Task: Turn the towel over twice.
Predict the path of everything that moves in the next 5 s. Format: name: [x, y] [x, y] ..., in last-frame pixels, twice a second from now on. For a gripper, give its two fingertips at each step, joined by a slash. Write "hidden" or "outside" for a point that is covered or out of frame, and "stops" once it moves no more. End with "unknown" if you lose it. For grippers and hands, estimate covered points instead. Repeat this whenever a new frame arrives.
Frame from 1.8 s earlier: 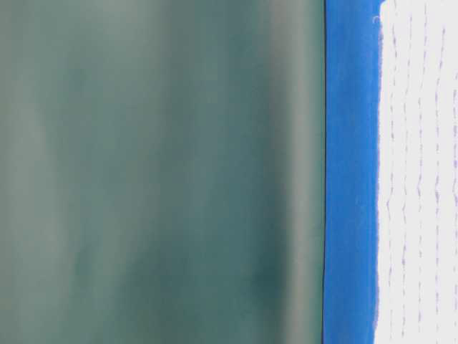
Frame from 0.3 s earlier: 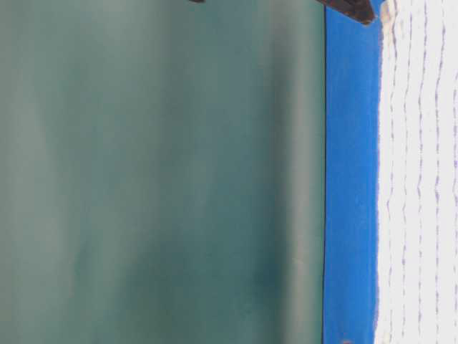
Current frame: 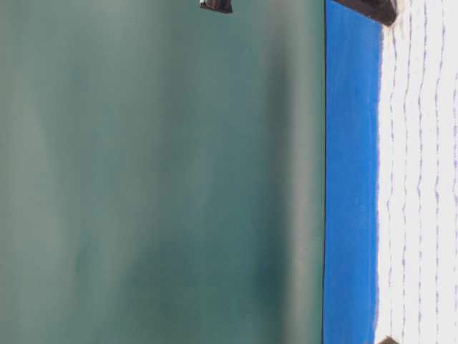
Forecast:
white towel with blue stripes: [419, 173] [418, 175] [398, 176] [328, 181] [266, 186] [256, 187] [332, 177] [391, 177] [413, 179] stops
left gripper: [389, 337]/[397, 343] [381, 333]/[388, 339] [322, 323]/[329, 329] [227, 310]/[233, 314] [143, 302]/[148, 305] [120, 318]/[126, 322] outside outside outside outside outside
right gripper: [389, 25]/[395, 17] [384, 31]/[390, 25] [329, 39]/[333, 34] [234, 56]/[238, 51] [152, 67]/[157, 62] [136, 54]/[140, 49] outside outside outside outside [268, 16]/[287, 5]

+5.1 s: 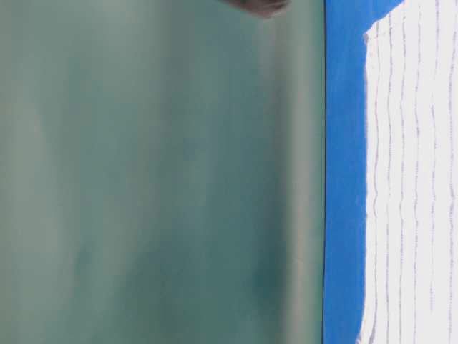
white towel with blue stripes: [413, 179] [413, 179] [413, 179] [413, 179] [413, 179] [413, 178] [400, 178] [344, 175] [287, 171] [277, 165] [379, 166]
left gripper: outside outside outside outside [371, 328]/[380, 336] [373, 333]/[380, 339] [338, 323]/[344, 328] [249, 304]/[255, 308] [183, 300]/[189, 304] [193, 323]/[199, 326] outside
right gripper: [268, 16]/[287, 5] [173, 26]/[182, 18] [187, 26]/[195, 19] [296, 38]/[302, 32] [356, 43]/[361, 36] [375, 49]/[379, 42] [347, 44]/[352, 38] [262, 42]/[267, 37] [185, 41]/[190, 36] [177, 29]/[183, 23] outside

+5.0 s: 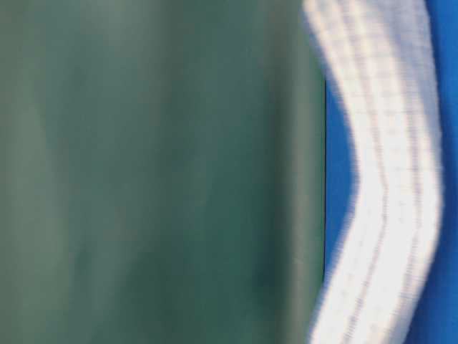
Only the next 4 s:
white towel with blue stripes: [383, 166] [410, 175] [414, 176] stops

